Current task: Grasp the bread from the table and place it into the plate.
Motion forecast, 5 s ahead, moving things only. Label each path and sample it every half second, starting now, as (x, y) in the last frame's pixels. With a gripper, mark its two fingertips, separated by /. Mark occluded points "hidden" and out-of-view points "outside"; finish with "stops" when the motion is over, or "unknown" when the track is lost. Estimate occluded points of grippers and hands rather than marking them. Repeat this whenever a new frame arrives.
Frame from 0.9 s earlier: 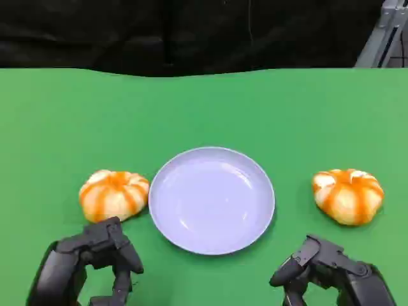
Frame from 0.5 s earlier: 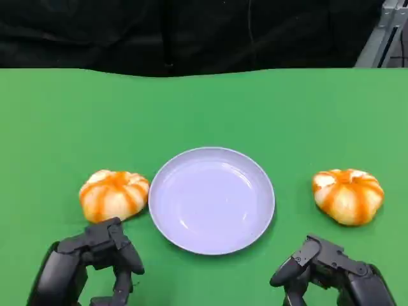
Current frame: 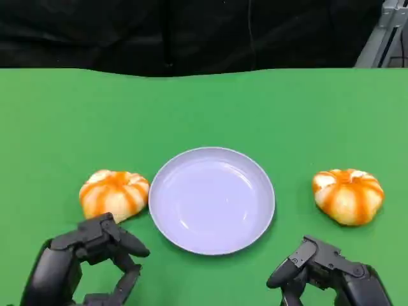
orange striped bread: (114, 196) (114, 196) (114, 196) (114, 196) (114, 196) (114, 194) (117, 172) (151, 152) (196, 169) (211, 185) (220, 194)
left gripper: (131, 263)/(147, 254) (145, 264)/(145, 189) (130, 240)/(136, 163) (122, 226)/(129, 160) (116, 221)/(125, 175) (112, 219)/(124, 183) (120, 199)/(129, 160) (156, 182)/(162, 141) (193, 197)/(206, 156) (192, 208)/(217, 167) (185, 212)/(215, 175)

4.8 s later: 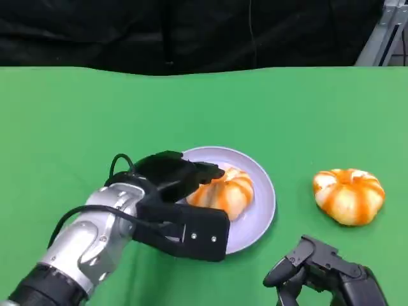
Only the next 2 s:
left gripper: (191, 215)/(223, 173) (175, 208)/(202, 178) (159, 202)/(181, 182) (143, 218)/(162, 208) (127, 249)/(144, 249)
right gripper: (284, 287)/(265, 284) (284, 287)/(265, 284) (284, 287)/(265, 284) (287, 289)/(268, 286) (292, 294)/(274, 290)

